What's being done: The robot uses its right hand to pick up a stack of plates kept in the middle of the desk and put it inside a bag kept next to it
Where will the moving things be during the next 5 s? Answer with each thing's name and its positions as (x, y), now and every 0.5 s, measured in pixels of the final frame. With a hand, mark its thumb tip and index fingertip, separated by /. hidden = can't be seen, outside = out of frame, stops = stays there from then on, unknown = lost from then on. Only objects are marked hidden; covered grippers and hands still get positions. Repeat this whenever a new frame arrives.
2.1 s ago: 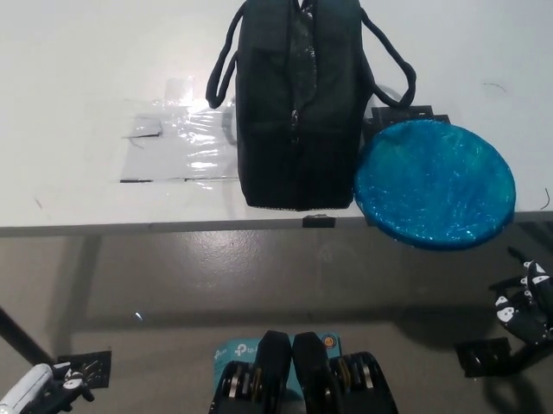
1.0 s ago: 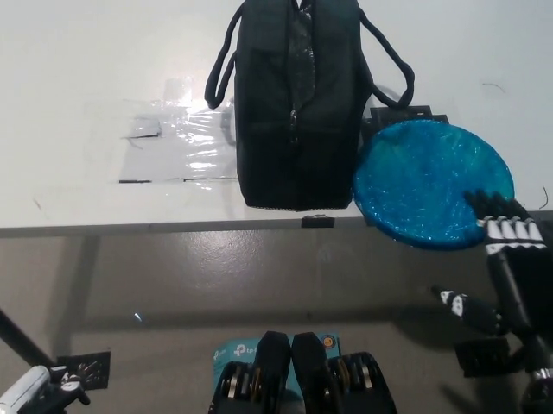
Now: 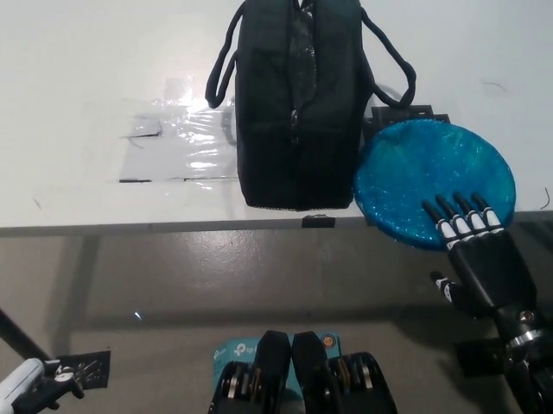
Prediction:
blue plastic-wrapped stack of plates: (435, 185) (434, 177) (428, 147) (437, 143) (481, 131) (522, 77) (524, 9) hidden (333, 5) (336, 22) (317, 44)
right robot hand: (433, 274)/(424, 203) (438, 241)/(424, 191) (423, 204)/(418, 160) (432, 191)/(447, 156) (477, 170)/(501, 142) (521, 153)/(550, 134) outside outside (371, 0)/(412, 0) (355, 15)/(395, 9) (331, 47)/(370, 25)

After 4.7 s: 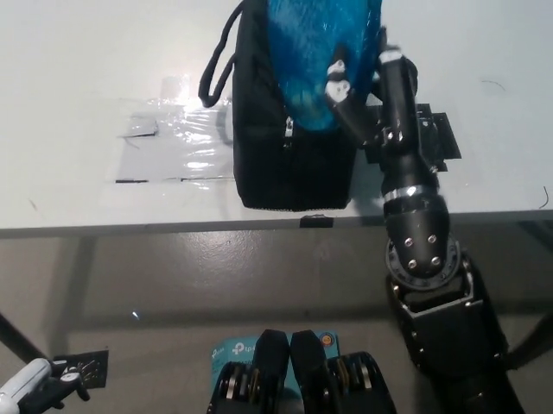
blue plastic-wrapped stack of plates: (324, 41) (313, 46) (300, 23) (309, 40) (318, 52) (316, 55) (309, 56) (300, 58) (302, 58) stops
right robot hand: (341, 45)/(383, 27) (325, 48)/(362, 24) (293, 6)/(329, 0) (306, 36)/(343, 10) (315, 51)/(351, 20) (298, 79)/(343, 14) (308, 67)/(375, 2) (472, 158)/(504, 101) (496, 267)/(503, 232) (491, 286)/(492, 261) (490, 282)/(490, 261)
left robot hand: (87, 399)/(79, 369) (86, 394)/(81, 364) (85, 396)/(80, 366) (87, 398)/(82, 367) (90, 400)/(84, 369) (91, 401)/(85, 371) (91, 402)/(86, 372) (91, 407)/(84, 378) (92, 412)/(87, 381) stops

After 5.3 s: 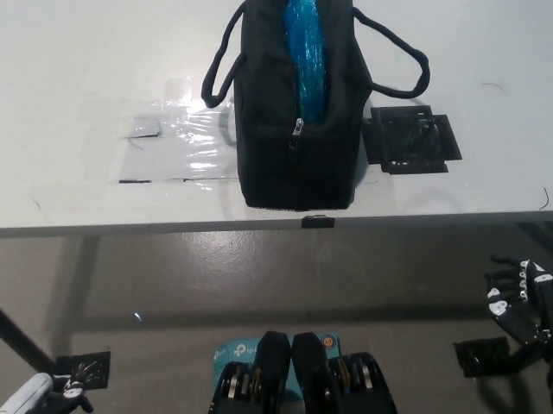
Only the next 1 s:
right robot hand: (491, 280)/(492, 257) (487, 284)/(490, 262) (488, 288)/(487, 270)

